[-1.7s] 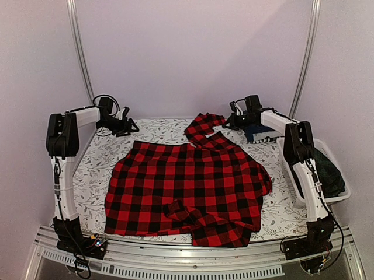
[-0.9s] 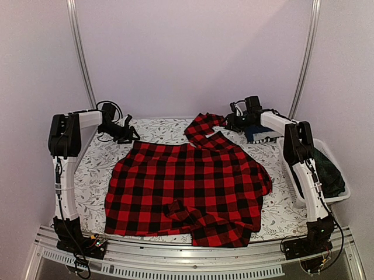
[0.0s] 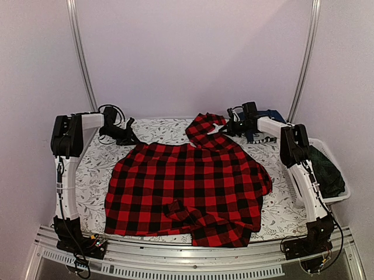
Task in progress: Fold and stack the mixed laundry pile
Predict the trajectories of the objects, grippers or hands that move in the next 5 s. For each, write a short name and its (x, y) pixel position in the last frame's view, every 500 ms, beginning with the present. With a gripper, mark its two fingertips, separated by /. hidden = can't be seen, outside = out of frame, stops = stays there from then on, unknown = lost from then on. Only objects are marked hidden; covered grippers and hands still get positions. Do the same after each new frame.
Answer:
robot's left gripper: (139, 143)/(140, 142) (139, 137)/(139, 137) (136, 127)/(136, 127) (132, 130)/(132, 130) (125, 146)/(125, 146) (111, 151)/(122, 151) (133, 145)/(142, 146) (135, 156)/(145, 157) (128, 119)/(143, 122) (119, 109)/(134, 108) (121, 111)/(136, 110)
robot's right gripper: (221, 131)/(221, 131) (223, 121)/(223, 121) (225, 111)/(225, 111) (230, 118)/(230, 118) (235, 138)/(235, 138) (236, 157)/(241, 160) (233, 138)/(238, 142) (230, 172)/(236, 175) (234, 110)/(244, 115) (231, 133)/(241, 137) (220, 123)/(220, 123)

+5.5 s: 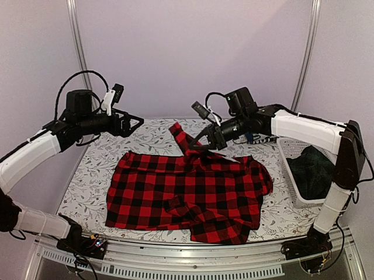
robot's left gripper: (128, 116)/(143, 122) (160, 168)/(169, 191) (175, 184)/(182, 210) (187, 205)/(186, 234) (189, 212)/(187, 242) (187, 214)/(188, 244) (192, 220)/(192, 252) (196, 222)/(197, 254) (199, 220)/(200, 225) (200, 237)/(200, 237) (204, 219)/(204, 219)
robot's right gripper: (191, 148)/(191, 148) (213, 195)/(213, 195) (206, 221)/(206, 221) (220, 242)/(218, 233) (222, 261)/(216, 243) (219, 256)/(215, 245) (209, 236)/(209, 236) (207, 209)/(207, 209) (206, 208)/(206, 207) (230, 188)/(242, 157) (225, 150)/(238, 144)

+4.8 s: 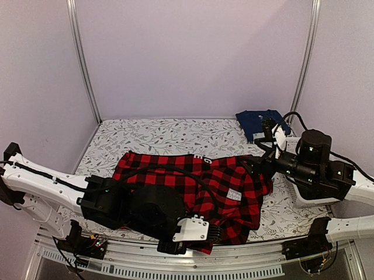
red and black plaid shirt: (189, 194) (191, 193) (194, 191) (194, 191) (194, 191) (193, 190) (183, 179) (182, 170) (182, 169) (182, 167) (182, 165)
robot's left gripper: (202, 241)/(202, 241) (202, 177)/(202, 177) (165, 165)/(165, 165) (154, 167)/(154, 167) (137, 152)/(153, 153) (143, 164)/(154, 163) (122, 156)/(130, 151) (129, 143)/(144, 139) (161, 181)/(175, 181) (175, 163)/(176, 163) (169, 118)/(169, 118)
robot's right gripper: (236, 158)/(254, 142) (215, 157)/(222, 156) (233, 164)/(239, 166) (232, 157)/(239, 159) (238, 147)/(245, 150) (235, 169)/(243, 171) (221, 151)/(228, 153) (222, 134)/(230, 137) (235, 154)/(243, 156) (242, 162)/(250, 164) (231, 171)/(237, 163)

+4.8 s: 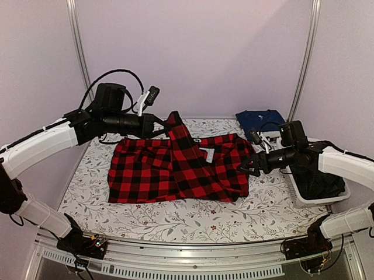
red and black plaid shirt: (182, 165) (181, 165) (181, 164) (183, 171) (185, 174) (185, 174) (185, 174) (185, 174) (185, 173) (186, 167) (187, 164)
robot's left gripper: (170, 129)/(171, 129) (166, 104)/(166, 104) (162, 119)/(162, 119) (176, 207)/(177, 209) (130, 167)/(148, 172) (113, 200)/(123, 190) (110, 204)/(116, 196) (111, 203)/(115, 197) (110, 194)/(110, 194) (111, 177)/(111, 177) (111, 167)/(112, 166)
robot's right gripper: (237, 169)/(245, 165) (226, 184)/(229, 171) (223, 180)/(224, 178) (229, 182)/(229, 182) (231, 184)/(231, 184) (232, 186)/(233, 186) (233, 187)/(233, 187) (233, 187)/(233, 187) (233, 187)/(233, 187) (232, 158)/(233, 158) (228, 140)/(228, 140)

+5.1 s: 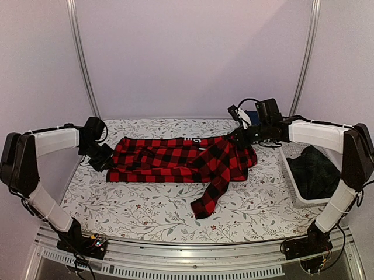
robot's left gripper: (112, 167)/(113, 166) (111, 164)/(116, 158) (107, 161)/(122, 146) (116, 161)/(132, 148) (125, 157)/(140, 146) (137, 143)/(151, 135) (135, 143)/(150, 135) (133, 144)/(148, 136) (128, 149)/(143, 141) (122, 162)/(137, 153) (126, 166)/(141, 157)
robot's right gripper: (226, 139)/(227, 139) (225, 139)/(226, 139) (223, 140)/(228, 138) (240, 147)/(247, 149) (236, 166)/(243, 168) (224, 134)/(232, 136) (225, 150)/(230, 151) (224, 140)/(224, 140) (222, 140)/(223, 140) (223, 141)/(230, 142) (228, 164)/(234, 167)

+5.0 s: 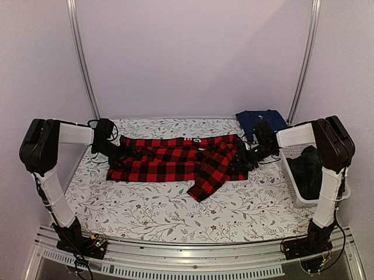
robot's left gripper: (126, 167)/(141, 157) (121, 172)/(136, 163) (148, 170)/(164, 170) (178, 201)/(193, 206) (191, 203)/(192, 203) (193, 169)/(193, 169) (189, 151)/(189, 151) (189, 140)/(192, 148) (162, 122)/(175, 138) (179, 134)/(186, 146) (190, 129)/(190, 130)
robot's right gripper: (228, 166)/(234, 169) (233, 179)/(238, 182) (217, 160)/(223, 160) (222, 173)/(229, 172) (231, 164)/(239, 163) (223, 152)/(229, 144) (209, 144)/(211, 132) (202, 144)/(202, 143) (202, 136)/(202, 136) (201, 130)/(201, 130) (200, 128)/(201, 127)

